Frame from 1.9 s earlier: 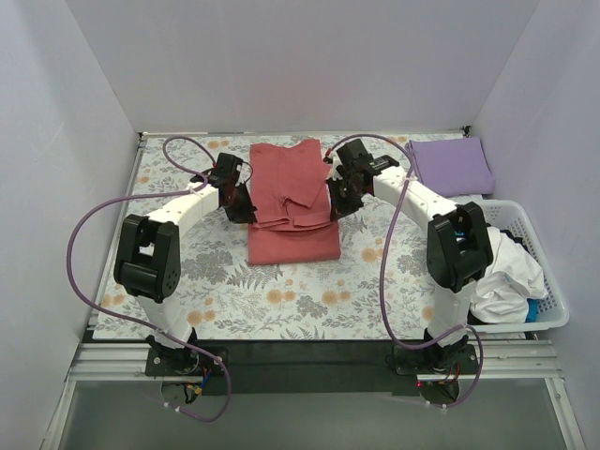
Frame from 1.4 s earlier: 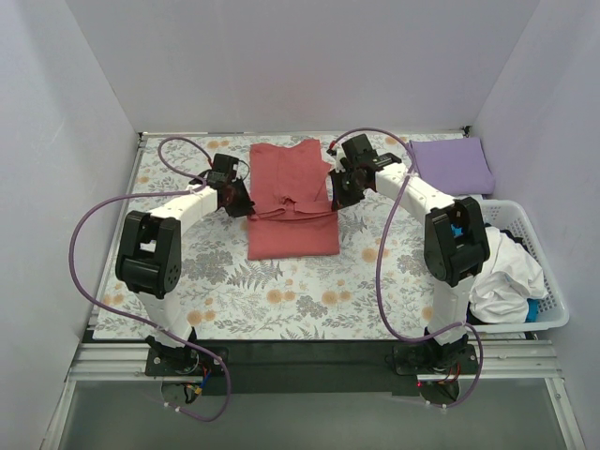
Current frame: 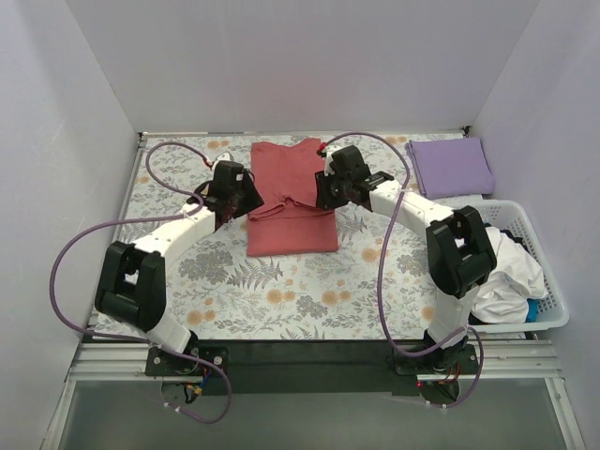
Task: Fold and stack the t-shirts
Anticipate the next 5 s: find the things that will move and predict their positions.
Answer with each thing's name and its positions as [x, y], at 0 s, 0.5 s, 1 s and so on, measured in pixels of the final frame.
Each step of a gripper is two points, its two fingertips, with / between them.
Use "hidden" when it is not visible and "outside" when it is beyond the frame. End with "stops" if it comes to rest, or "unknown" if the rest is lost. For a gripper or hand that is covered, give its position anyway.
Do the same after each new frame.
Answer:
robot's left gripper: [250, 207]/[262, 201] [275, 238]/[277, 237] [277, 241]/[279, 241] [271, 247]/[275, 245] [260, 225]/[264, 223] [246, 192]/[251, 189] [250, 199]/[255, 195] [252, 205]/[257, 201] [259, 219]/[268, 213] [255, 261]/[260, 257] [240, 260]/[251, 254]
robot's right gripper: [317, 205]/[324, 203] [300, 222]/[300, 222] [298, 208]/[299, 207] [305, 175]/[309, 174] [318, 205]/[322, 204] [320, 212]/[325, 210] [313, 197]/[317, 197] [320, 198]/[324, 199] [317, 224]/[320, 224] [326, 253]/[329, 253] [281, 256]/[284, 255]

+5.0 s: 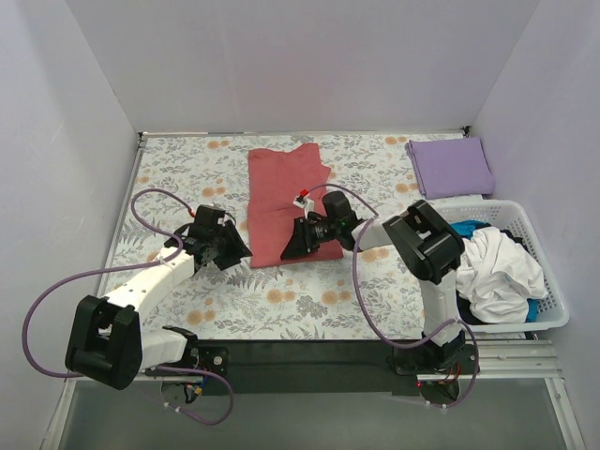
red t-shirt: [292, 205] [292, 205] [292, 205] [292, 205] [292, 205] [292, 205] [292, 205] [292, 205] [292, 205] [292, 232] [305, 263]
robot's left gripper: [240, 260]/[251, 254] [235, 267]/[254, 256] [246, 265]/[266, 257] [247, 267]/[264, 262] [250, 267]/[262, 264] [259, 265]/[261, 264] [259, 265]/[261, 265] [258, 266]/[261, 265] [259, 266]/[261, 266] [260, 306]/[263, 306] [261, 311]/[264, 310]
robot's right gripper: [281, 256]/[284, 255] [287, 247]/[292, 245] [324, 244]/[343, 238] [331, 254]/[351, 247] [332, 260]/[352, 254] [334, 258]/[353, 254] [332, 253]/[348, 250] [331, 255]/[346, 251] [333, 257]/[334, 257] [340, 299]/[340, 299] [357, 302]/[357, 302]

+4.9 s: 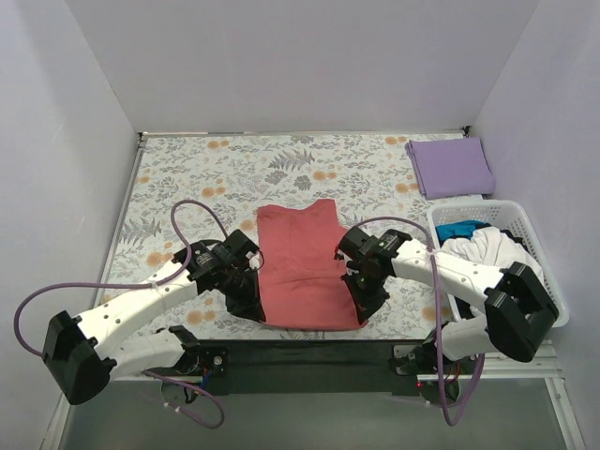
red t-shirt: [306, 267] [302, 252] [299, 241] [299, 236] [299, 232] [300, 229] [300, 228] [299, 227] [296, 219] [293, 214] [293, 214]
robot's left gripper: [262, 320]/[264, 319] [257, 278]/[259, 276] [252, 241]/[255, 240] [254, 220]/[256, 219] [256, 206]/[259, 205] [260, 208]/[262, 207] [243, 212]/[266, 201] [271, 208]/[278, 204] [263, 193]/[275, 183] [262, 204]/[267, 199] [252, 237]/[254, 233]
robot's right gripper: [361, 320]/[361, 320] [351, 275]/[351, 275] [343, 242]/[343, 242] [341, 223]/[341, 223] [339, 215]/[339, 215] [339, 215]/[339, 215] [337, 207]/[348, 205] [318, 218]/[326, 215] [328, 188]/[334, 188] [307, 208]/[310, 208] [316, 228]/[318, 230]

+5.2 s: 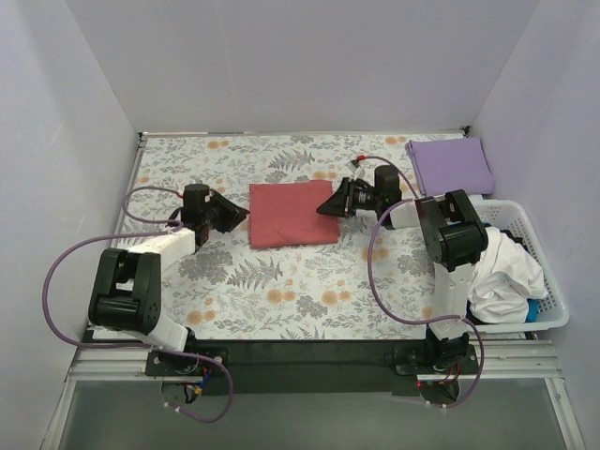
robot's left gripper: [246, 216]/[249, 211] [259, 192]/[261, 189] [252, 191]/[256, 183] [263, 175]/[287, 170] [323, 232]/[341, 248] [322, 232]/[335, 246] [324, 236]/[326, 238] [327, 228]/[329, 229] [328, 231]/[330, 232] [325, 233]/[327, 234] [324, 230]/[339, 240]
robot's right gripper: [316, 209]/[318, 210] [316, 179]/[318, 181] [326, 181]/[328, 184] [341, 162]/[354, 165] [363, 207]/[382, 209] [366, 213]/[386, 216] [356, 217]/[377, 223] [330, 218]/[347, 228] [312, 218]/[322, 224] [334, 218]/[347, 226] [342, 219]/[356, 228]

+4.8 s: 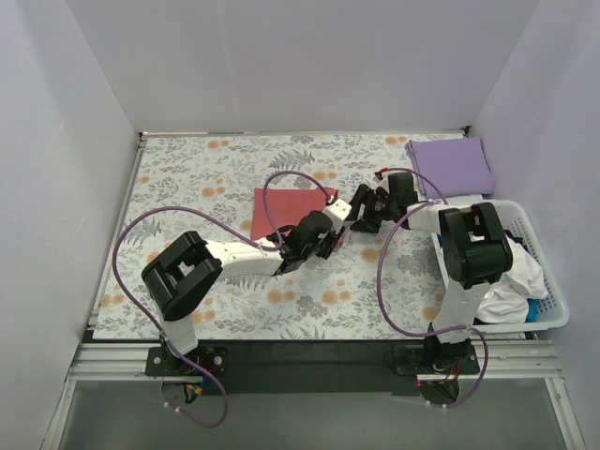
red t-shirt: [297, 219] [297, 219] [297, 219] [297, 219] [298, 220] [298, 220] [299, 221] [301, 222] [302, 222] [309, 215] [353, 189]
robot's left gripper: [326, 235]/[335, 242] [324, 210]/[327, 211] [332, 227]/[335, 228] [325, 231]/[339, 241] [324, 239]/[336, 252] [332, 245]/[336, 249] [334, 246]/[336, 248] [335, 242]/[337, 244] [335, 243]/[340, 248] [314, 225]/[341, 239] [225, 234]/[257, 229]
robot's right gripper: [337, 218]/[351, 226] [351, 220]/[365, 229] [351, 220]/[366, 229] [350, 221]/[364, 230] [347, 222]/[361, 232] [345, 222]/[357, 232] [336, 215]/[350, 229] [326, 216]/[339, 229] [325, 226]/[328, 228] [332, 214]/[332, 214] [377, 177]/[377, 177]

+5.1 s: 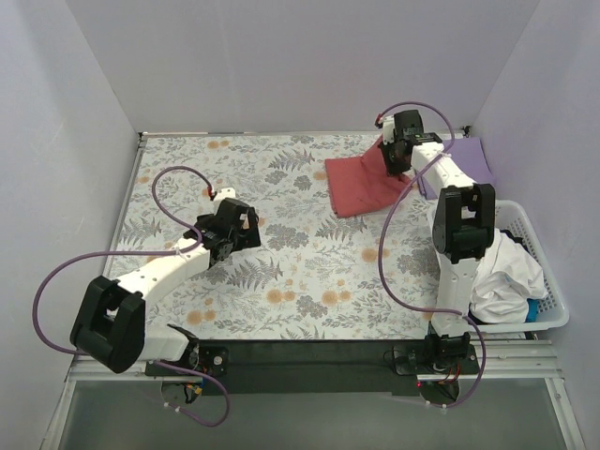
red t-shirt: [367, 181] [391, 174] [404, 170] [408, 168] [418, 162] [424, 159] [431, 156] [437, 158] [443, 161] [451, 165] [456, 167]
robot's left gripper: [219, 242]/[252, 236] [211, 248]/[244, 242] [211, 250]/[243, 244] [211, 250]/[243, 244] [211, 249]/[244, 243] [211, 249]/[244, 243] [211, 249]/[244, 243] [212, 252]/[244, 246] [212, 253]/[244, 248] [212, 253]/[244, 248] [212, 248]/[245, 241]
robot's right gripper: [390, 173]/[390, 173] [419, 156]/[419, 156] [433, 150]/[433, 150] [438, 149]/[438, 149] [445, 138]/[445, 138] [447, 136]/[447, 136] [454, 133]/[454, 133] [468, 143]/[468, 143] [472, 152]/[472, 152] [472, 160]/[491, 146] [457, 134]/[481, 120]

